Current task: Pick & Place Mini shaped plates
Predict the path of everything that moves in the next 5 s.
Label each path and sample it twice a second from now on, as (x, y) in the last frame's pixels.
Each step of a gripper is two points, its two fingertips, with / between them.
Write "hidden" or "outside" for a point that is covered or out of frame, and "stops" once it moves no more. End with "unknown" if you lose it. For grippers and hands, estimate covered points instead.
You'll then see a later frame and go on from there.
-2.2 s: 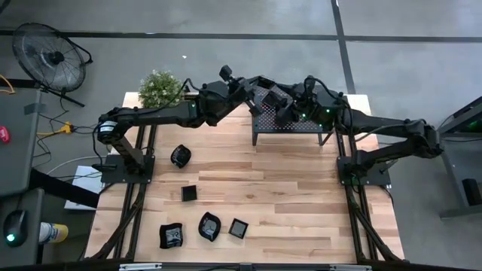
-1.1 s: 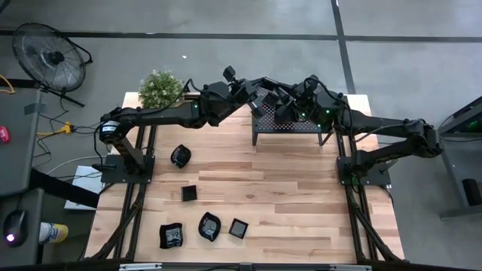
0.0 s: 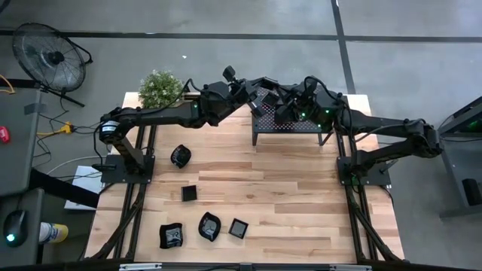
black square mini plate: (267, 83) (268, 84) (270, 85) (273, 84) (277, 83) (282, 79) (276, 75) (272, 73) (274, 75) (275, 76) (272, 83)
robot's left gripper: (264, 79)/(264, 79) (264, 82)/(265, 84) (264, 83)/(268, 90) (259, 78)/(265, 87) (247, 69)/(253, 78) (238, 77)/(242, 86) (236, 87)/(238, 96) (221, 98)/(222, 107) (210, 105)/(210, 114) stops
robot's right gripper: (275, 86)/(275, 86) (274, 87)/(274, 87) (276, 86)/(276, 86) (279, 85)/(279, 85) (282, 84)/(282, 84) (287, 82)/(287, 82) (285, 78)/(285, 78) (273, 80)/(273, 80) (273, 84)/(273, 84) (278, 75)/(278, 75) (275, 84)/(275, 84)

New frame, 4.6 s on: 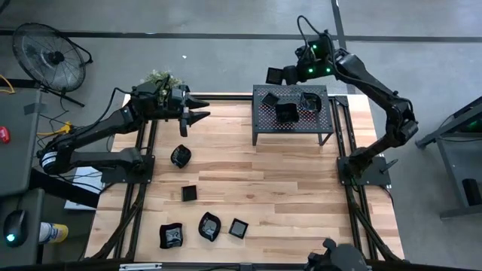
black square mini plate: (275, 76) (271, 84) (269, 91) (272, 93) (275, 92) (273, 93) (273, 95) stops
robot's right gripper: (280, 77)/(280, 77) (276, 83)/(276, 83) (274, 91)/(274, 91) (278, 92)/(278, 92) (281, 92)/(281, 92) (277, 93)/(277, 93) (276, 96)/(276, 96) (277, 101)/(277, 101) (278, 99)/(278, 99) (277, 99)/(277, 99) (273, 99)/(273, 99)

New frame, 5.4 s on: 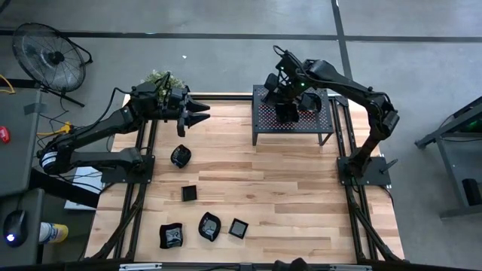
robot's right gripper: (276, 101)/(276, 101) (276, 101)/(276, 101) (275, 97)/(275, 97) (275, 99)/(275, 99) (275, 99)/(275, 99) (274, 99)/(274, 99) (273, 98)/(276, 100) (271, 93)/(276, 96) (280, 82)/(285, 84) (300, 77)/(305, 78) (306, 92)/(312, 89)

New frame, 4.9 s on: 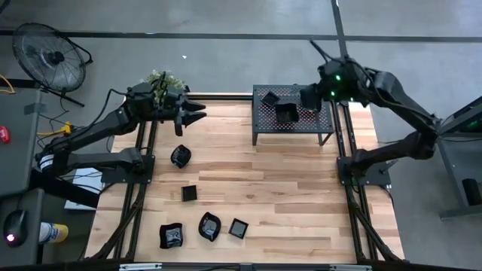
black curved mini plate: (181, 156) (181, 156) (181, 156) (181, 156) (181, 156) (181, 156) (182, 156) (186, 153) (196, 145) (215, 136) (235, 128)
robot's left gripper: (206, 107)/(206, 114) (204, 110)/(205, 116) (189, 126)/(194, 130) (175, 137)/(182, 138) (169, 149)/(177, 149) (171, 154)/(178, 155) (172, 155)/(177, 156) (177, 154)/(177, 154) (188, 144)/(188, 144) (206, 130)/(206, 130) (231, 122)/(231, 122)
robot's right gripper: (303, 89)/(309, 87) (314, 108)/(318, 106) (306, 125)/(308, 123) (303, 135)/(304, 132) (306, 139)/(307, 135) (306, 138)/(307, 134) (306, 137)/(307, 134) (306, 137)/(307, 134) (306, 135)/(307, 132) (308, 127)/(310, 124) (300, 123)/(302, 120)

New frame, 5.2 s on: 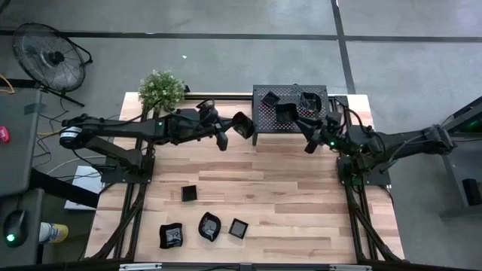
black curved mini plate: (242, 125) (254, 114) (258, 106) (258, 107) (258, 108) (258, 110) (261, 107) (277, 97) (296, 93) (314, 90) (313, 89)
robot's left gripper: (236, 120)/(236, 120) (247, 105)/(247, 105) (248, 100)/(248, 100) (249, 101)/(249, 101) (249, 101)/(249, 101) (252, 105)/(254, 108) (247, 98)/(251, 106) (232, 91)/(237, 99) (228, 89)/(233, 97) (235, 100)/(236, 109) (234, 114)/(232, 122)
robot's right gripper: (296, 121)/(298, 118) (286, 115)/(290, 111) (272, 109)/(277, 104) (264, 108)/(269, 103) (266, 106)/(267, 106) (265, 107)/(265, 107) (267, 104)/(267, 104) (289, 93)/(289, 93) (312, 94)/(312, 94) (323, 88)/(323, 88) (319, 89)/(319, 89)

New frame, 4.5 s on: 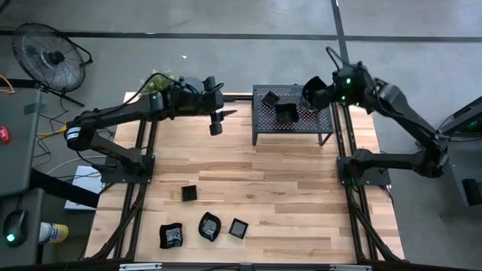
black curved mini plate: (314, 90) (313, 89) (312, 88) (312, 90) (312, 94) (313, 95) (312, 94) (312, 95) (312, 97) (313, 99) (313, 101)
robot's left gripper: (235, 100)/(236, 109) (234, 114)/(232, 122) (227, 121)/(224, 128) (223, 126)/(220, 133) (223, 126)/(220, 133) (225, 123)/(222, 130) stops

